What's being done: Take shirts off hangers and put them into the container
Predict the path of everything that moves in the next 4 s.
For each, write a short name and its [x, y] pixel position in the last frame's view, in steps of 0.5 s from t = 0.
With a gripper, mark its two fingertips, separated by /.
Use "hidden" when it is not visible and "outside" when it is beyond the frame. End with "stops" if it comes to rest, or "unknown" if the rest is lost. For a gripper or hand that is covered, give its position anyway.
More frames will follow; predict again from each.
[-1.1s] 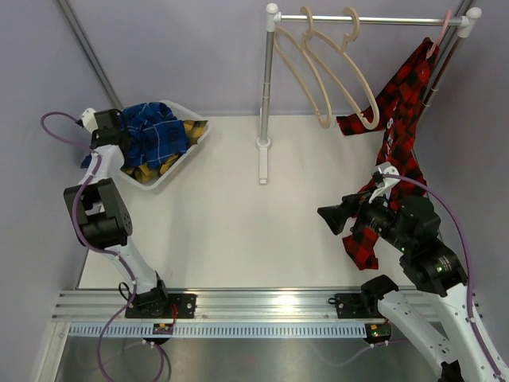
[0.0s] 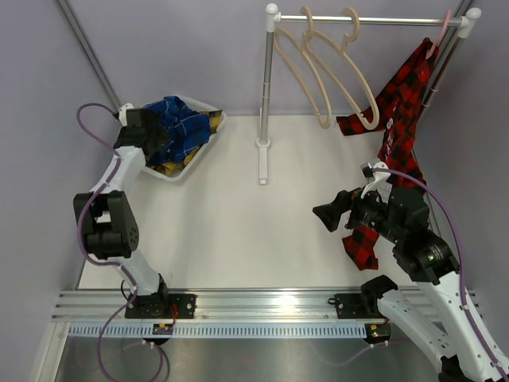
blue plaid shirt: [165, 131] [165, 131] [162, 131] [161, 131] [161, 131] [168, 131] [174, 133] [174, 136] [173, 137]
robot's left gripper: [148, 151]/[165, 138] [112, 164]/[129, 141] [110, 179]/[118, 155] [112, 175]/[118, 152] [115, 154]/[115, 152] [146, 129]/[146, 129] [176, 161]/[176, 161] [162, 161]/[177, 149] [144, 153]/[167, 140]
robot's right gripper: [314, 208]/[337, 198] [316, 210]/[338, 198] [315, 213]/[336, 200] [314, 214]/[335, 201] [313, 213]/[334, 201] [312, 213]/[333, 201] [312, 212]/[332, 201] [313, 212]/[334, 200] [336, 203]/[362, 193]

